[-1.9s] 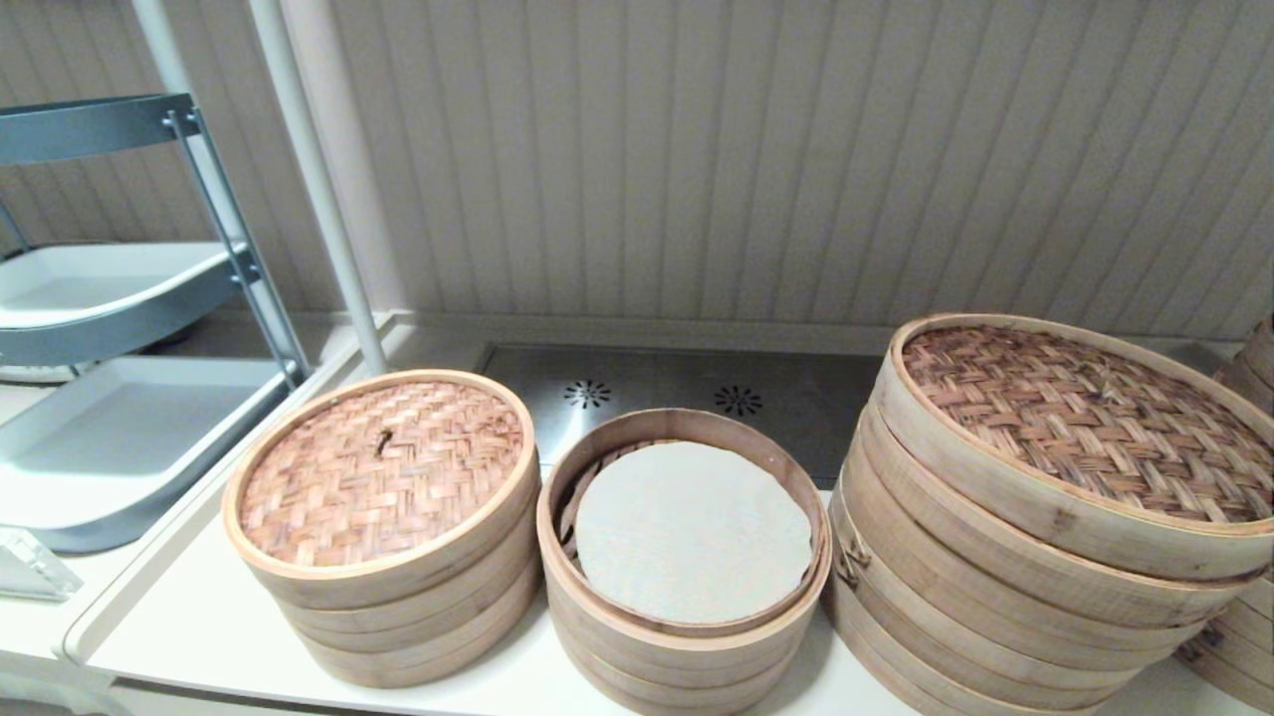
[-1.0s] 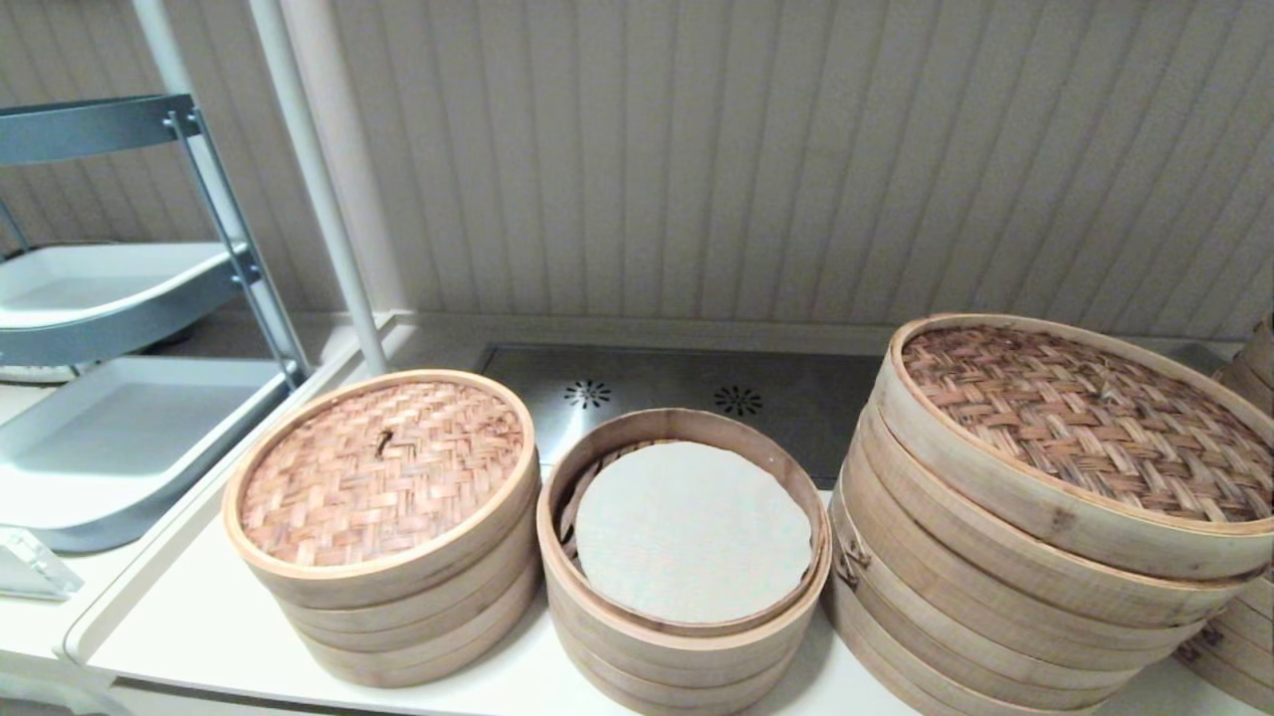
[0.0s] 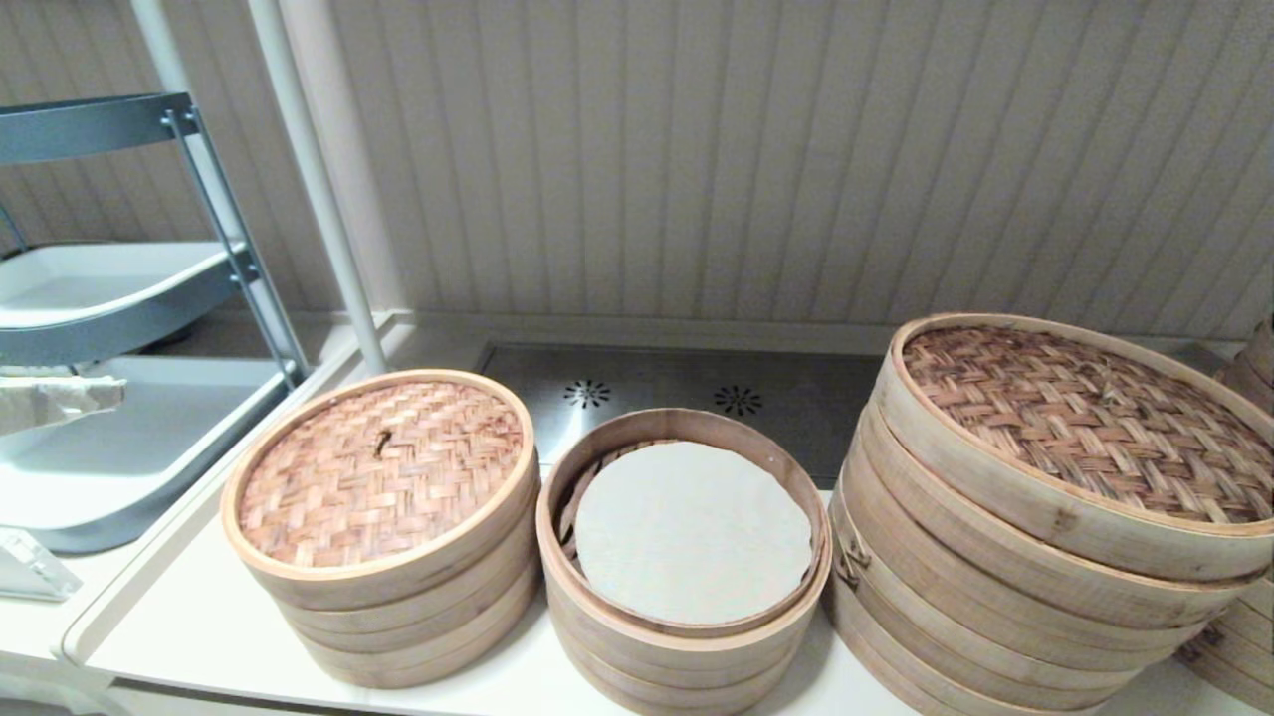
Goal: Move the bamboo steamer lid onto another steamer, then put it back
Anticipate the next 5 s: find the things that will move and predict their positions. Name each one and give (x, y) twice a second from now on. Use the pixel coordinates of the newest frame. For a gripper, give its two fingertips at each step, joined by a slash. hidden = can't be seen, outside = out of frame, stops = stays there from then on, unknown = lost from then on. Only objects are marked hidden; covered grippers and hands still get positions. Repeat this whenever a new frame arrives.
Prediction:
black robot gripper: (123, 386)/(121, 398) (218, 412)/(231, 429) (299, 428)/(324, 450) (350, 427)/(381, 452) (373, 423)/(406, 450) (380, 423)/(420, 448) (384, 426)/(421, 445) (388, 428)/(414, 442) (388, 430)/(403, 440) (386, 425)/(394, 431) (378, 405)/(386, 411)

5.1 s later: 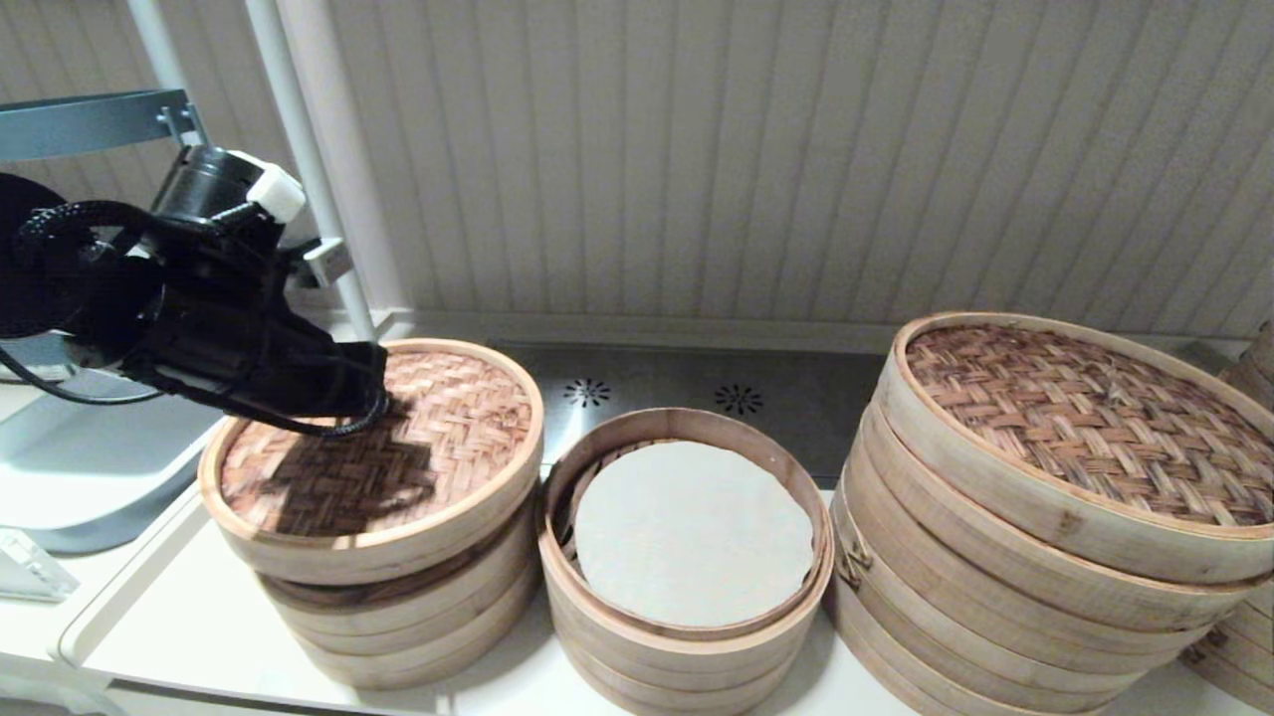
small woven bamboo steamer lid: (372, 459) (417, 439) (466, 428) (529, 446) (592, 464) (633, 481) (659, 497) (679, 509) (691, 512) stops
black robot gripper: (376, 400)/(384, 406) (421, 375)/(431, 381) (466, 362)/(476, 368) (528, 377)/(537, 383) (590, 392)/(599, 398) (632, 410)/(640, 416) (660, 430)/(668, 436) (679, 444)/(687, 450) (687, 450)/(695, 455) stops

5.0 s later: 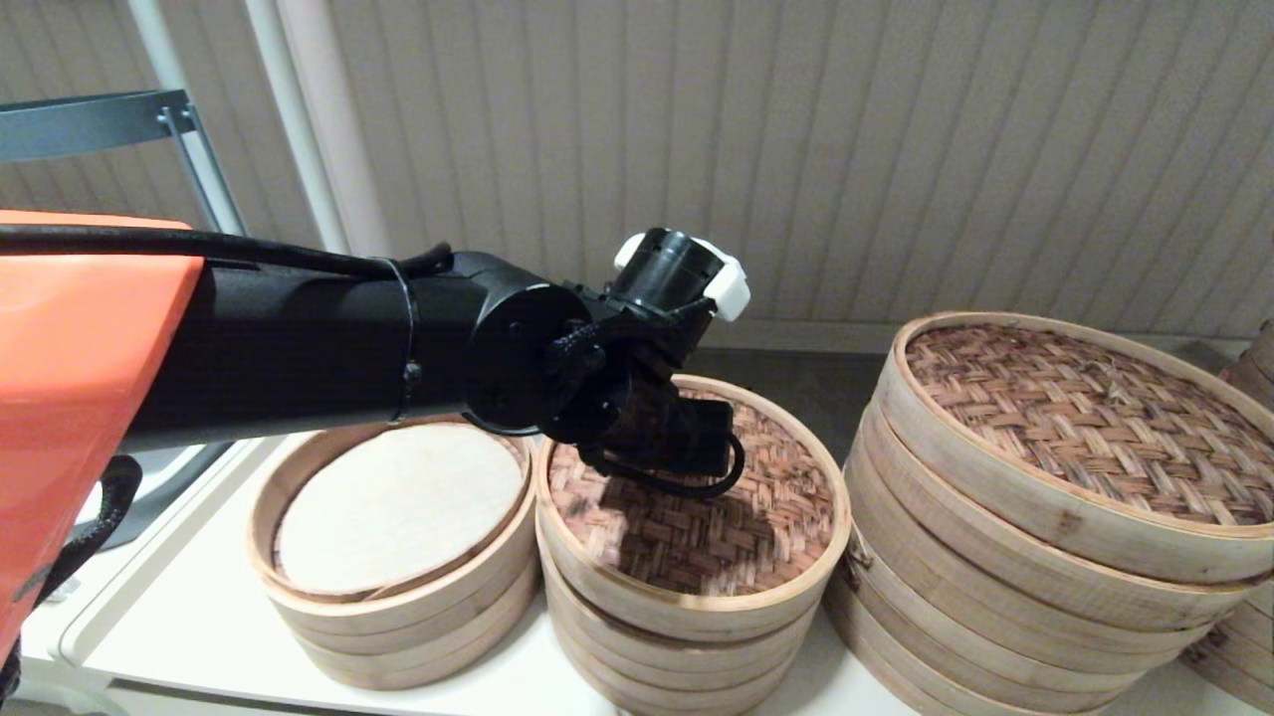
black robot gripper: (689, 442)/(697, 447) (681, 450)/(689, 456) (679, 453)/(689, 459) (665, 449)/(700, 461) (653, 430)/(707, 445) (635, 358)/(692, 374) (532, 310)/(587, 327) (383, 300)/(432, 316) (281, 300)/(322, 312) outside outside

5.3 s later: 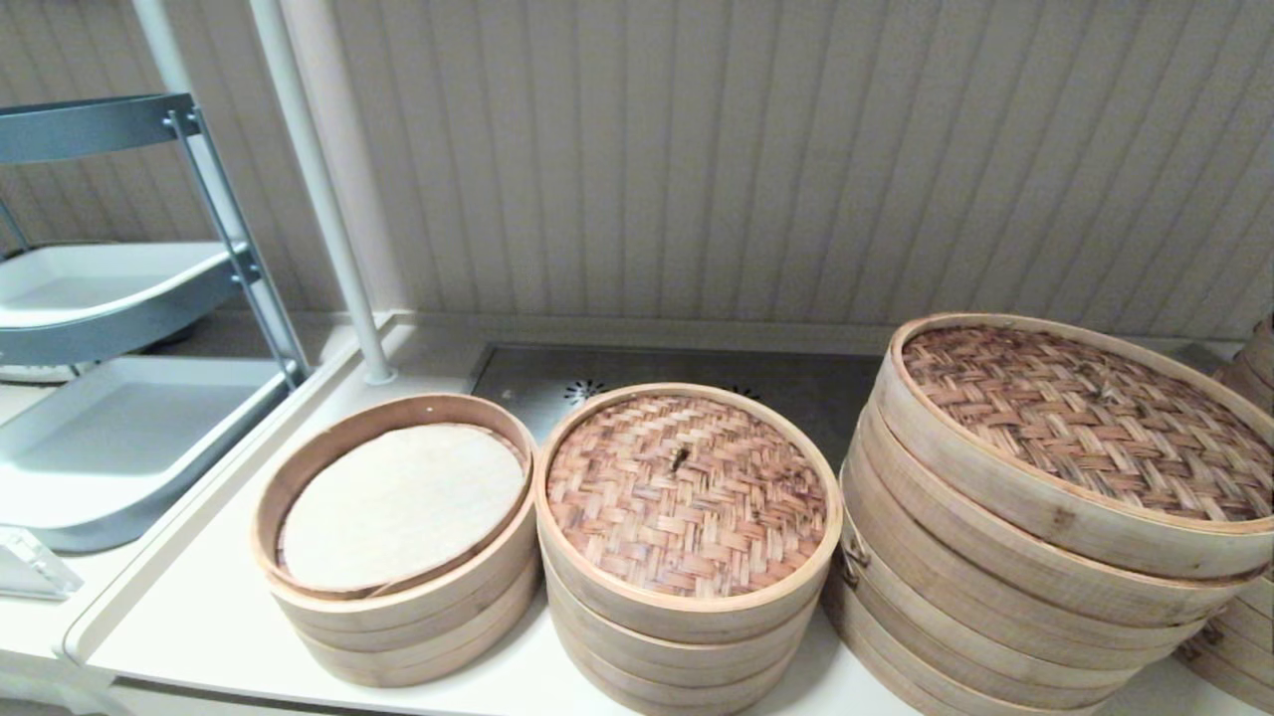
black robot gripper: outside outside outside outside outside outside outside outside (96, 412)/(115, 428) (266, 414)/(288, 428) (436, 416)/(462, 428)

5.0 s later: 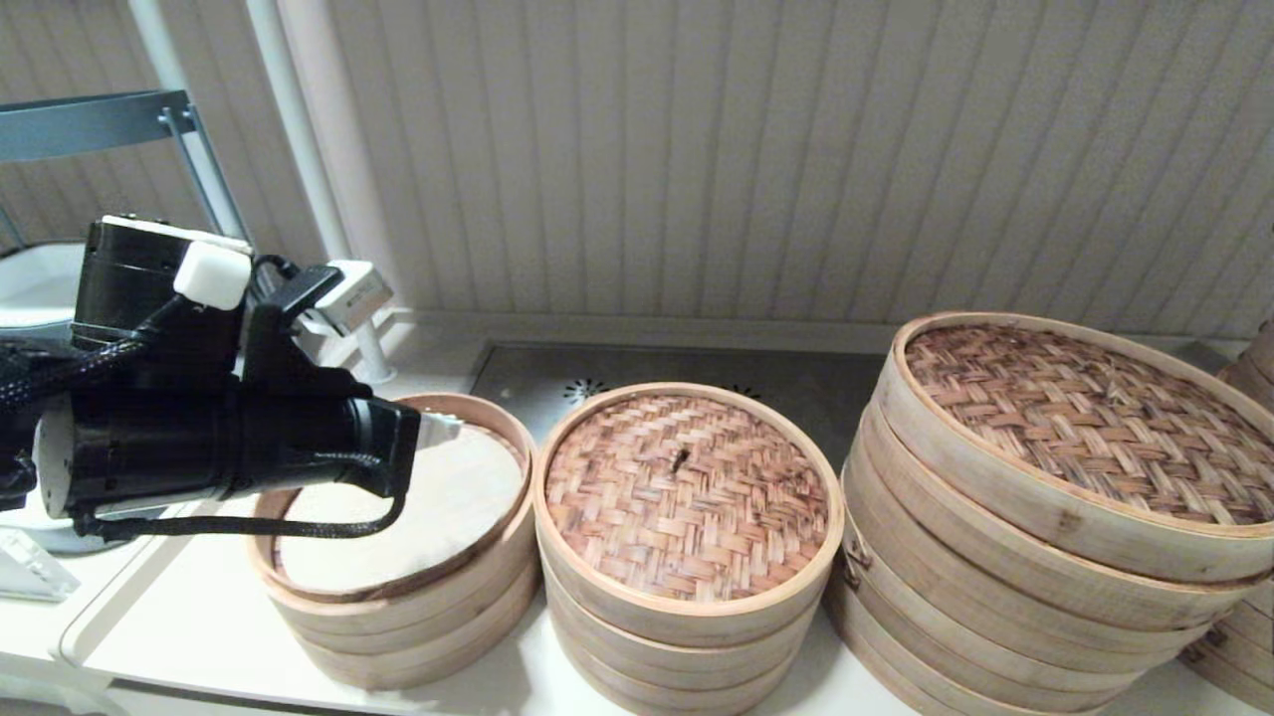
black robot gripper: (436, 416)/(462, 428) (527, 365)/(563, 377) (611, 404)/(651, 418) (663, 430)/(703, 446) (679, 445)/(727, 463) (686, 455)/(741, 476) (688, 459)/(716, 472) (689, 461)/(699, 468) (690, 459)/(698, 465) (691, 453)/(699, 459) (692, 444)/(700, 450)

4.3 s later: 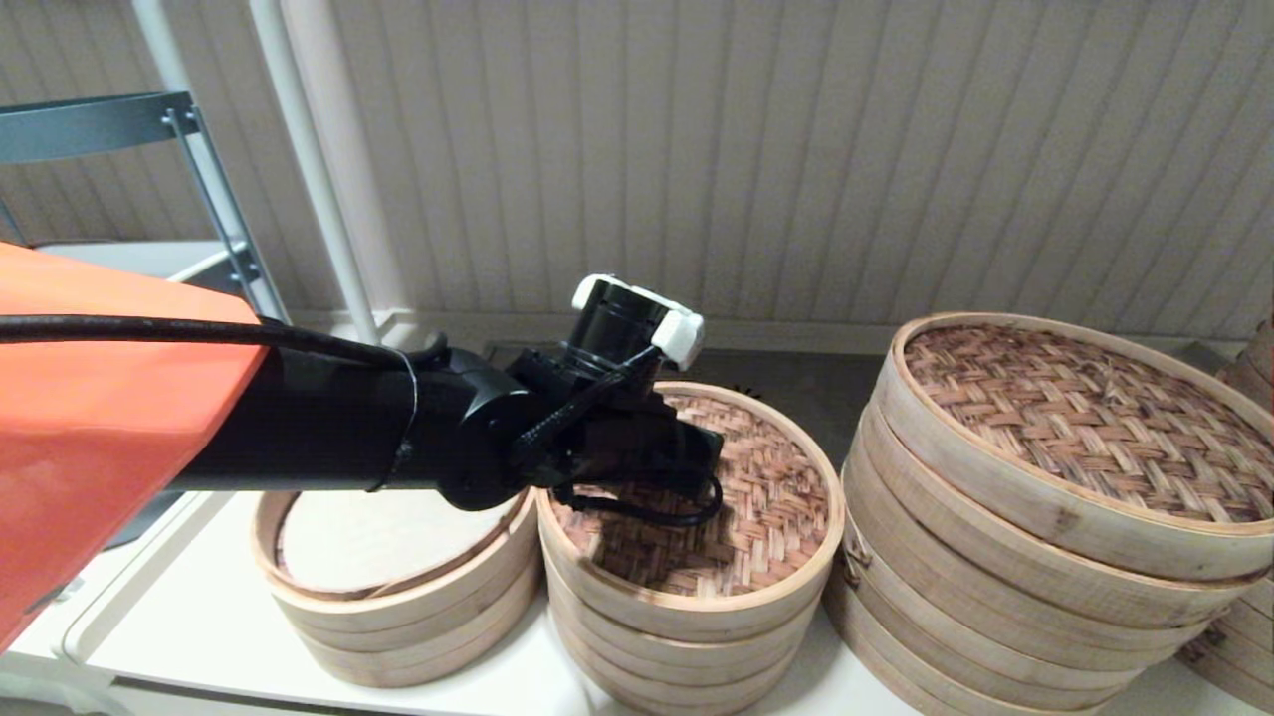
small woven bamboo steamer lid: (689, 513) (687, 504) (686, 495) (682, 489) (672, 491) (668, 484) (631, 462) (584, 449) (539, 446) (496, 445) (460, 451)
black robot gripper: (691, 457)/(699, 463) (691, 448)/(699, 454) (692, 439)/(700, 445) (689, 433)/(697, 439) (677, 433)/(685, 439) (677, 426)/(685, 432) (641, 404)/(649, 410) (594, 392)/(602, 398) (549, 388)/(557, 394) (506, 387)/(514, 393) (469, 393)/(477, 399)

